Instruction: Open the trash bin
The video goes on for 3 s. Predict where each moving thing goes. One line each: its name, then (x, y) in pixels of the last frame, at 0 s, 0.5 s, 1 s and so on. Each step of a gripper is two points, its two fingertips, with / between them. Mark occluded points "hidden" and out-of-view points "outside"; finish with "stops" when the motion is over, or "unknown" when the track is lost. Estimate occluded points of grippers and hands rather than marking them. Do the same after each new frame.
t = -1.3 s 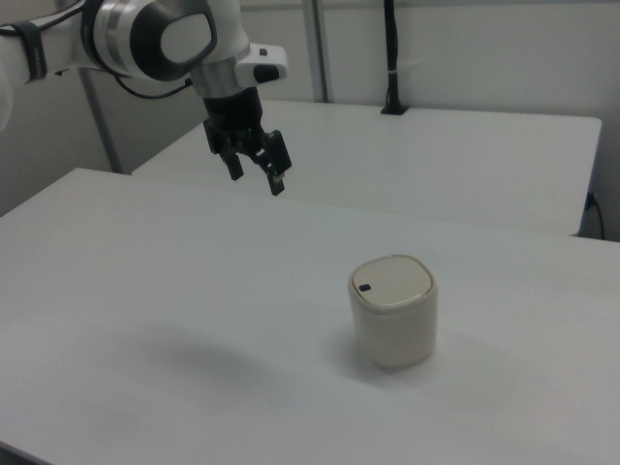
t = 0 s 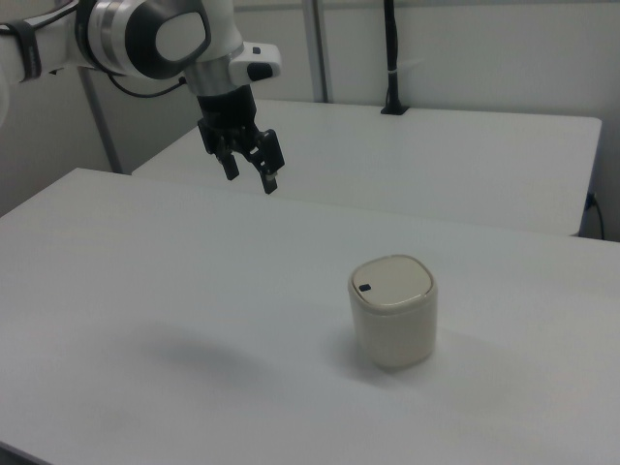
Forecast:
gripper: (272, 190)/(237, 178) (254, 198)/(249, 196) (323, 240)/(321, 239) (383, 286)/(381, 285) (383, 285)/(381, 284) (382, 278)/(379, 276) (291, 222)/(279, 218)

